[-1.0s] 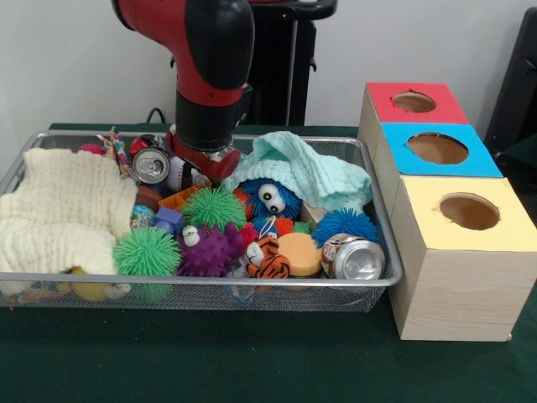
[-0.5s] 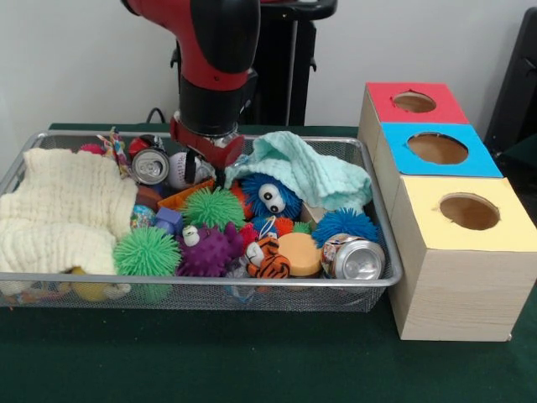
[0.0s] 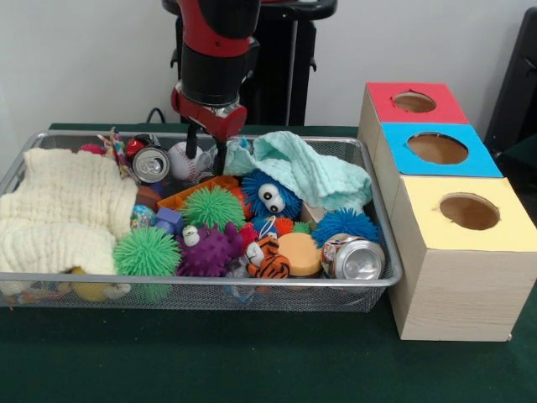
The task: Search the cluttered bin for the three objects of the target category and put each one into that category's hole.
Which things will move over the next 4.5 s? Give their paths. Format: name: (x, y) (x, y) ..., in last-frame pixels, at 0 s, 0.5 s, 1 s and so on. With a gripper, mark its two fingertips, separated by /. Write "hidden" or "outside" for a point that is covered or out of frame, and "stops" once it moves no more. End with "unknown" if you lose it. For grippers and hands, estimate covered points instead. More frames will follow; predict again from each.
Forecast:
white baseball: (185, 160) (178, 169) (180, 171) (180, 172) (181, 171) (185, 169) (185, 167) (183, 167) (184, 169) (186, 171)
orange plastic piece: (198, 194) (189, 204) (186, 205) (185, 206) (185, 206) (190, 201) stops
gripper: (211, 170)/(190, 158) (188, 183)/(167, 170) (187, 192)/(167, 181) (188, 192)/(167, 181) (188, 191)/(168, 180) (196, 182)/(175, 171) (195, 175)/(174, 164) (192, 175)/(171, 164) (192, 179)/(171, 168) (197, 185)/(175, 174)

